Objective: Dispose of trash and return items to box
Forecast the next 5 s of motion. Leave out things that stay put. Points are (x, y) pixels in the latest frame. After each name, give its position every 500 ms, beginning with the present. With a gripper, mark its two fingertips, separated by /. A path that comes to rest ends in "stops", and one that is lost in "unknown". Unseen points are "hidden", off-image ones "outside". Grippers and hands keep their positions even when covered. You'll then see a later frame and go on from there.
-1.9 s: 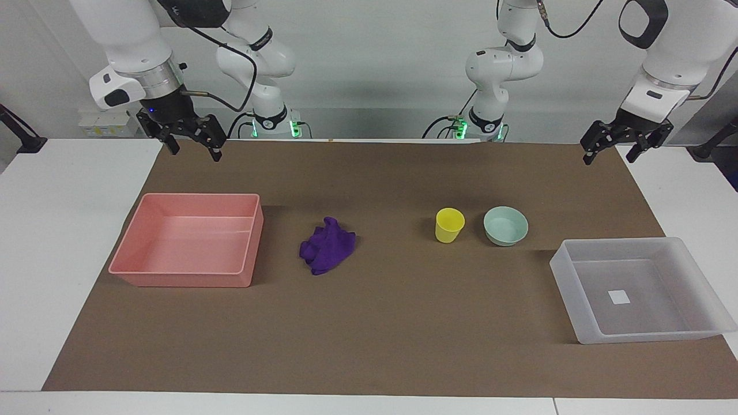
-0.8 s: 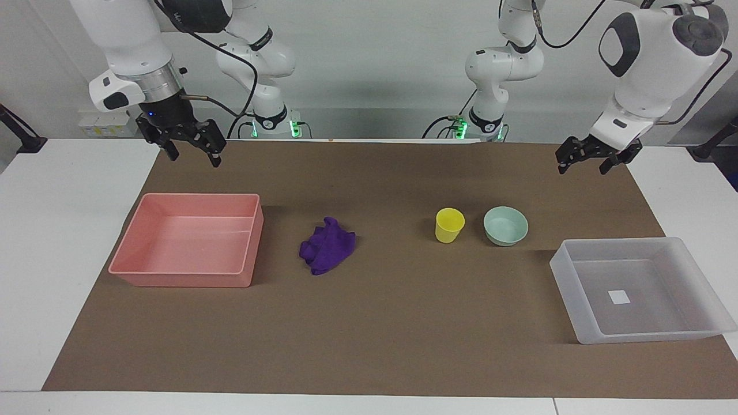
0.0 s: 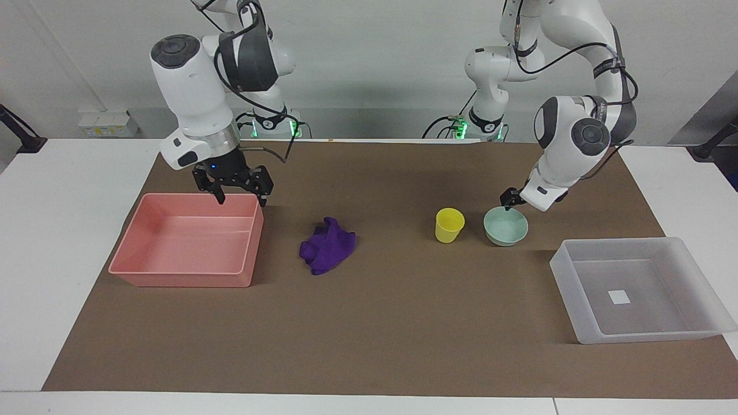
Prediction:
purple cloth: (327, 247) (327, 247) (327, 247) (327, 248) (325, 252) (303, 245) (249, 224) (200, 212) (198, 222) (210, 251) (210, 251)
pale green bowl: (505, 226) (505, 226) (501, 226) (499, 225) (542, 210) (590, 225) (620, 249) (604, 270) (600, 273) stops
robot's left gripper: (508, 209)/(540, 206) (503, 222)/(532, 218) (509, 226)/(517, 225) (524, 218)/(525, 218) (584, 207)/(585, 207) (624, 231)/(626, 231) (642, 256)/(644, 255) (620, 271)/(622, 271) (609, 274)/(618, 273) (605, 264)/(640, 264) (552, 224)/(591, 229)
robot's right gripper: (227, 203)/(265, 206) (278, 226)/(314, 227) (316, 235)/(348, 237) (311, 240)/(338, 241) (322, 244)/(326, 245) (295, 232)/(298, 233) (228, 206)/(231, 207) (192, 203)/(195, 204) (186, 221)/(195, 224) (165, 185)/(200, 196) (184, 156)/(222, 163)

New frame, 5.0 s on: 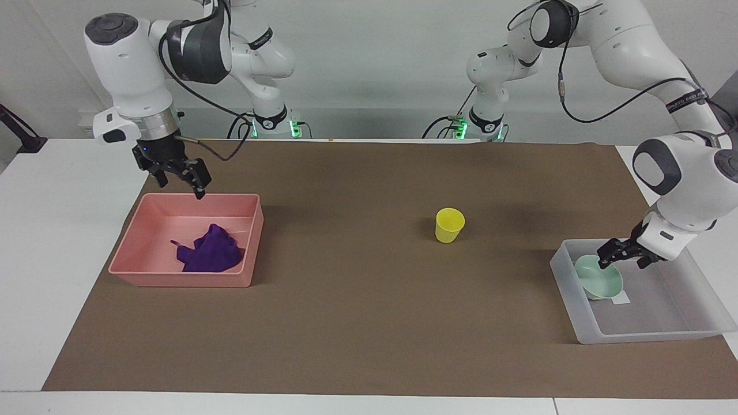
yellow cup: (449, 225) (449, 225) (449, 225) (449, 225) (451, 226) (455, 227) (522, 233) (602, 264) (608, 274) stops
robot's left gripper: (548, 224)/(587, 229) (481, 225)/(513, 235) (454, 222)/(484, 232) (460, 229)/(471, 233) (464, 231)/(465, 231) (499, 229)/(500, 230) (598, 232)/(600, 232) (642, 262)/(644, 263) (618, 271)/(620, 272) (605, 262)/(632, 267) (590, 209)/(630, 216)

